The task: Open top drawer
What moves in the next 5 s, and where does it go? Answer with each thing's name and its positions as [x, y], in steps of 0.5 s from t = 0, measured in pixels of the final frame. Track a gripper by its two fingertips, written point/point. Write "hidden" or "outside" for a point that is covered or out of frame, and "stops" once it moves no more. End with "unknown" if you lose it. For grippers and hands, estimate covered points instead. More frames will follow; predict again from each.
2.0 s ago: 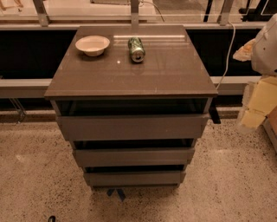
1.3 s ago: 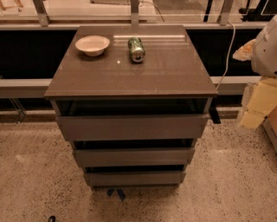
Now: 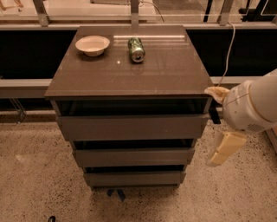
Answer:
grey top drawer: [132, 121] [132, 121] [132, 121] [132, 121] [132, 121] [132, 121] [132, 121] [132, 122] [132, 124] [132, 127] [132, 130]
robot gripper with yellow fingers: [205, 91]/[210, 165] [184, 106]/[188, 172] [168, 114]/[171, 175] [155, 114]/[158, 170] [142, 109]/[145, 161] [138, 109]/[141, 156] [135, 111]/[138, 151] [135, 114]/[136, 147] [135, 119]/[138, 153] [135, 124]/[140, 159] [138, 138]/[147, 177]

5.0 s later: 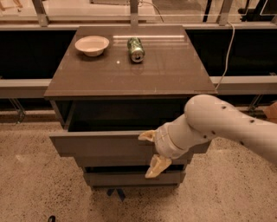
robot gripper with yellow fingers: [138, 138]/[147, 177] [143, 143]/[155, 189] [142, 131]/[156, 188] [138, 119]/[152, 181] [133, 117]/[146, 174] [131, 126]/[139, 164] [130, 129]/[136, 159] [130, 132]/[137, 161] [131, 135]/[138, 163] [130, 137]/[144, 173] [130, 127]/[147, 177]

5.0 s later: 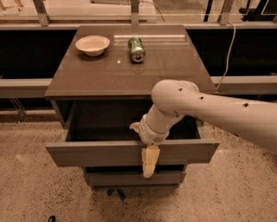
robot gripper with yellow fingers: [130, 127]/[147, 177] [134, 117]/[148, 166] [139, 111]/[149, 153] [143, 115]/[146, 130] [144, 119]/[146, 125] [143, 123]/[145, 127] [142, 128]/[144, 132] [140, 132]/[142, 136] [137, 137]/[139, 141] [134, 141]/[136, 144] [131, 144]/[133, 148]

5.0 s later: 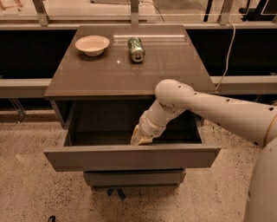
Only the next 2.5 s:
grey top drawer: [132, 137] [132, 141] [132, 145] [132, 148] stops
robot gripper with yellow fingers: [131, 144]/[133, 148] [129, 150]/[132, 154] [128, 156]/[131, 160] [127, 161]/[129, 165] [127, 158]/[130, 163] [129, 155]/[131, 159]

